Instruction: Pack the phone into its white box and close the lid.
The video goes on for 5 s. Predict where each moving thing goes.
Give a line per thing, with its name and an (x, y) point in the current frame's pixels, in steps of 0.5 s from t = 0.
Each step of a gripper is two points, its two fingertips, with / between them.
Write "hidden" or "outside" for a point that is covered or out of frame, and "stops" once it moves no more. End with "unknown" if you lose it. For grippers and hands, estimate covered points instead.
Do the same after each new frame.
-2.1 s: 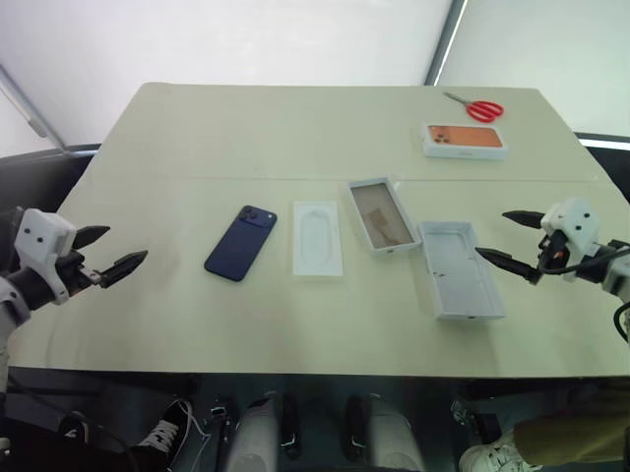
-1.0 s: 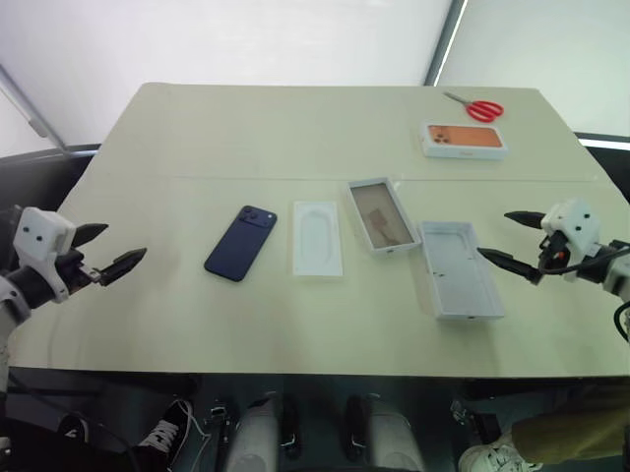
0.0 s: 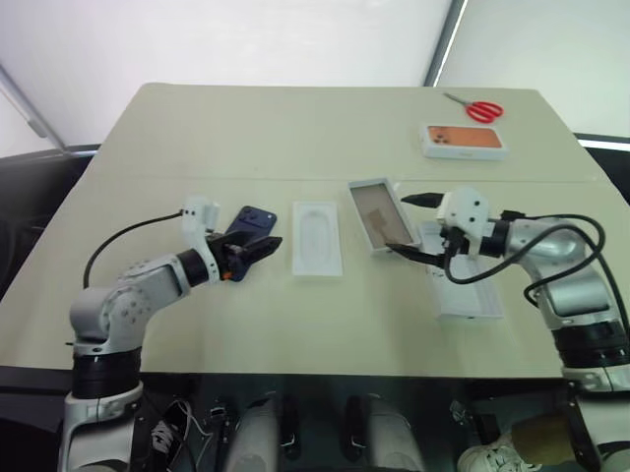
white insert tray: (317, 239) (317, 239) (322, 239) (324, 233) (304, 216) (306, 198) (314, 187) (331, 202) (344, 225) (349, 235) (352, 238)
white box base with brown interior: (382, 216) (382, 216) (388, 217) (388, 218) (388, 218) (383, 219) (353, 236) stops
left gripper: (282, 238)/(252, 233) (315, 239)/(300, 242) (321, 233)/(308, 241) (308, 236)/(306, 239) (289, 219)/(287, 222) (290, 203)/(289, 207) (295, 191)/(294, 195) (313, 206)/(311, 209) (326, 225)/(324, 229) (338, 229)/(327, 236) (351, 218)/(328, 228)
right gripper: (385, 244)/(400, 200) (372, 246)/(388, 202) (374, 245)/(390, 201) (374, 248)/(389, 205) (381, 262)/(389, 228) (377, 255)/(381, 249) (350, 273)/(355, 262) (365, 263)/(372, 236) (393, 253)/(403, 228) (398, 249)/(409, 224) (382, 229)/(395, 205)

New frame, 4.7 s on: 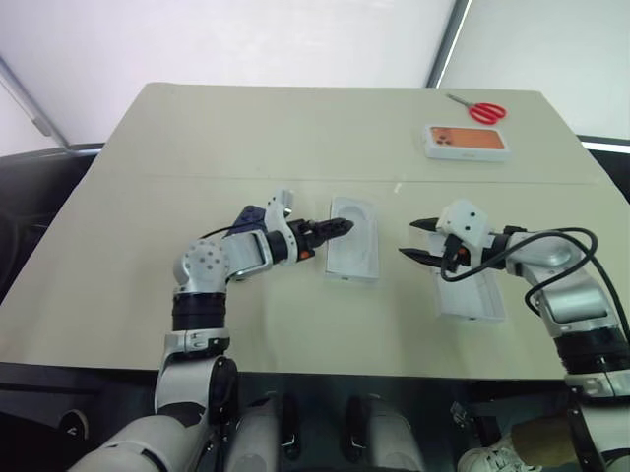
left gripper: (353, 223)/(328, 234) (349, 215)/(328, 223) (321, 211)/(295, 215) (297, 206)/(268, 207) (296, 206)/(267, 207) (262, 209)/(238, 213) (237, 223)/(219, 229) (242, 234)/(224, 239) (257, 237)/(233, 242) (262, 240)/(241, 245) (254, 242)/(249, 245)
right gripper: (398, 249)/(408, 224) (372, 216)/(386, 192) (355, 227)/(363, 214) (342, 237)/(345, 234) (356, 236)/(359, 233) (339, 222)/(343, 219) (293, 232)/(296, 229) (266, 245)/(269, 242) stops

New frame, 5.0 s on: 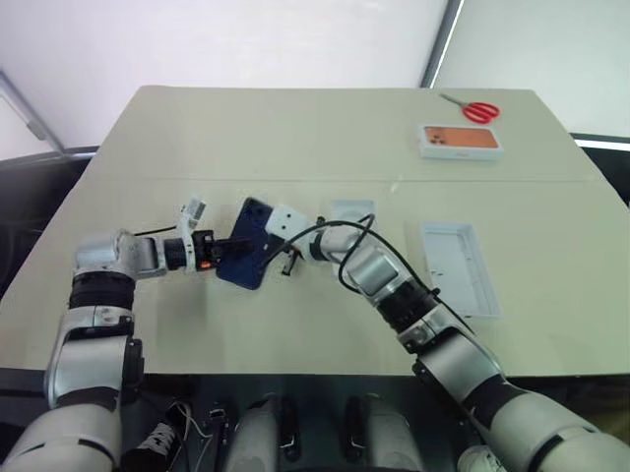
dark blue phone: (249, 244) (245, 241) (246, 232) (253, 227) (257, 223) (258, 218) (273, 209) (301, 230) (318, 242) (328, 246) (327, 248)
white insert tray: (355, 237) (355, 237) (355, 237) (357, 237) (352, 238) (343, 239) (325, 248) stops
white box base with brown interior: (355, 240) (355, 240) (355, 240) (357, 240) (352, 241) (343, 242) (325, 251) stops
left gripper: (254, 242)/(249, 245) (251, 240)/(247, 244) (252, 232)/(249, 236) (259, 225)/(256, 230) (263, 222)/(260, 227) (263, 217)/(260, 222) (279, 209)/(276, 214) (308, 231)/(305, 235) (327, 231)/(318, 238) (330, 234)/(307, 244) (322, 234)/(299, 244)
right gripper: (267, 245)/(270, 241) (262, 229)/(269, 218) (311, 255)/(316, 233) (354, 282)/(355, 255) (351, 283)/(353, 262) (338, 280)/(340, 267) (317, 301)/(320, 274) (365, 271)/(373, 242) (375, 263)/(385, 234) (368, 265)/(379, 237) (368, 261)/(379, 234)

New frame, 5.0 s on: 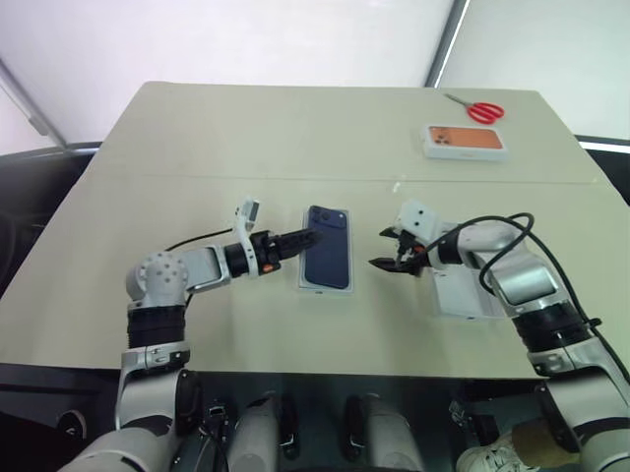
dark blue phone: (327, 248) (326, 250) (328, 250) (361, 252) (398, 257) (410, 258) (409, 257) (405, 255) stops
white box base with brown interior: (326, 252) (326, 252) (328, 252) (362, 254) (399, 259) (410, 260) (409, 259) (406, 257) stops
white box lid with blue phone picture: (462, 270) (462, 270) (462, 270) (475, 276) (485, 283) (492, 287) (502, 290) (517, 294) (526, 296) stops
left gripper: (322, 234)/(299, 244) (286, 227)/(269, 234) (301, 256)/(299, 259) (335, 255)/(334, 258) (371, 259)/(370, 262) (382, 258)/(381, 261) (363, 250)/(361, 253) (334, 234)/(332, 237) (311, 234)/(299, 221) (301, 246)/(285, 212) (304, 254)/(289, 213)
right gripper: (368, 261)/(379, 234) (367, 252)/(373, 239) (358, 251)/(360, 248) (389, 253)/(390, 249) (425, 258)/(426, 255) (436, 260)/(437, 256) (444, 266)/(445, 263) (457, 280)/(459, 277) (454, 266)/(468, 252) (462, 276)/(481, 268) (470, 296)/(491, 298)

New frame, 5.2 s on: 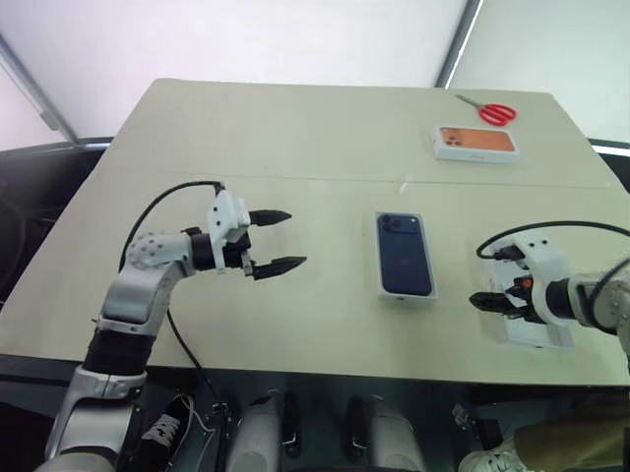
white box lid with blue phone picture: (529, 296) (516, 279) (435, 247) (337, 225) (352, 240) (371, 240) (388, 247) (391, 254) (394, 253) (403, 250) (411, 253)
left gripper: (307, 258)/(292, 215) (310, 256)/(293, 214) (307, 238)/(295, 213) (303, 207)/(301, 210) (339, 225)/(338, 229) (359, 231)/(357, 234) (377, 227)/(375, 230) (372, 233)/(370, 236) (356, 248)/(354, 251) (369, 243)/(368, 246) (380, 239)/(379, 242)
right gripper: (469, 299)/(492, 301) (473, 278)/(481, 280) (410, 245)/(416, 248) (327, 220)/(333, 223) (342, 231)/(349, 235) (353, 212)/(366, 221) (415, 208)/(427, 212) (422, 221)/(434, 215) (416, 234)/(419, 229) (427, 235)/(429, 230) (432, 240)/(434, 236)

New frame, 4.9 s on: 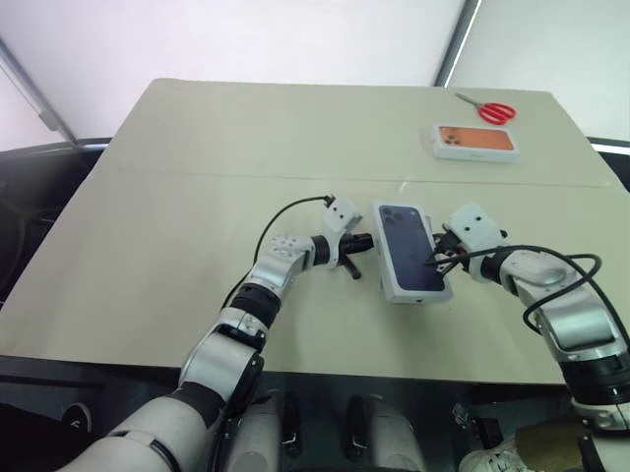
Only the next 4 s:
left gripper: (380, 239)/(379, 242) (379, 237)/(378, 240) (378, 236)/(377, 239) (376, 234)/(374, 237) (378, 228)/(376, 231) (381, 225)/(379, 228) (382, 219)/(380, 222) (377, 210)/(375, 213) (393, 225)/(391, 228)
right gripper: (432, 240)/(434, 236) (433, 239)/(435, 235) (434, 238)/(436, 234) (433, 237)/(435, 233) (434, 231)/(436, 227) (435, 229)/(437, 225) (429, 226)/(431, 222) (434, 216)/(436, 212) (421, 233)/(424, 229)

